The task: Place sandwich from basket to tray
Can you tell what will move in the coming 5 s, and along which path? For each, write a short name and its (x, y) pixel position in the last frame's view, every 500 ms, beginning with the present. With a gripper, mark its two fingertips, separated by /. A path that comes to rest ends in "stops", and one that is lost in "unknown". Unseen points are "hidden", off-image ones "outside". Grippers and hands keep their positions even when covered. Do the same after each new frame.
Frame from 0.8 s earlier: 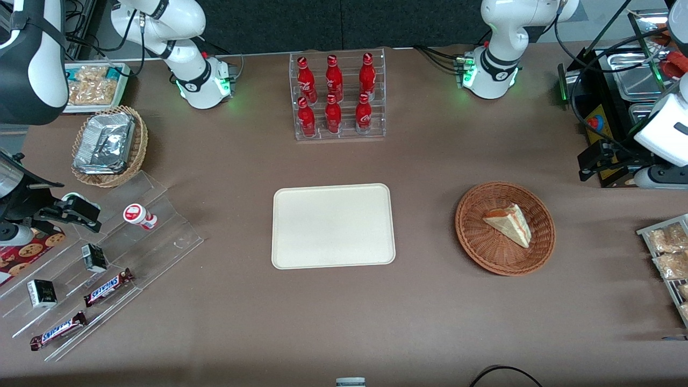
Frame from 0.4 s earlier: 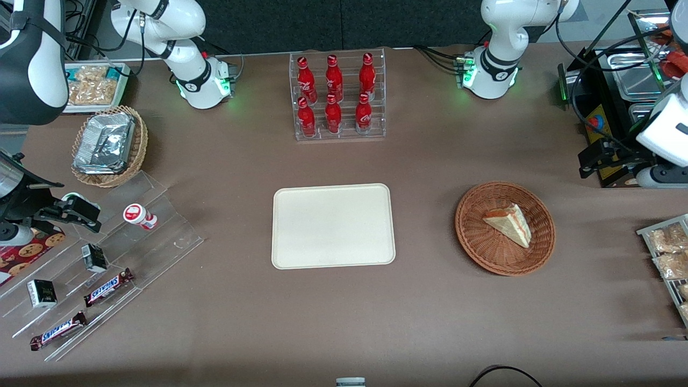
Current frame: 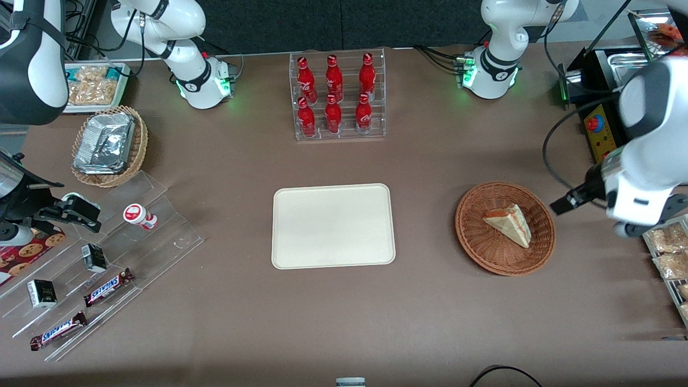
triangular sandwich: (510, 224) (510, 224) (510, 224) (510, 224) (507, 227) (451, 219) (360, 213) (331, 221) stops
gripper: (556, 205)/(589, 186) (525, 239)/(542, 213) (515, 238)/(527, 213) (507, 236)/(517, 214) (512, 232)/(517, 226) (456, 220)/(461, 218) (360, 202)/(365, 201) (329, 215)/(334, 215) (329, 225)/(337, 225) (321, 228)/(350, 226) (391, 231)/(424, 228)

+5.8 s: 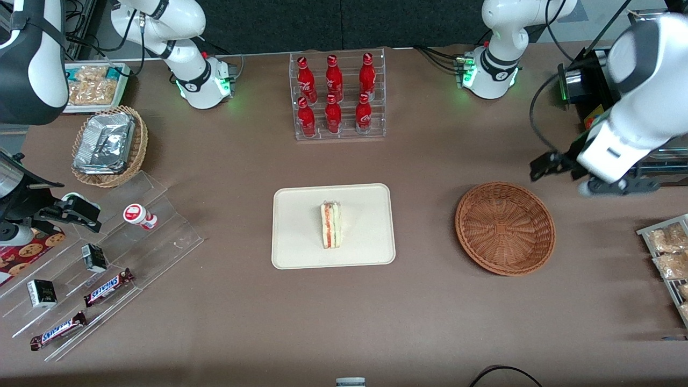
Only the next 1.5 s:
gripper: (533, 178)/(571, 176) (566, 145)/(612, 144) (564, 152)/(609, 150) (567, 155)/(612, 152)

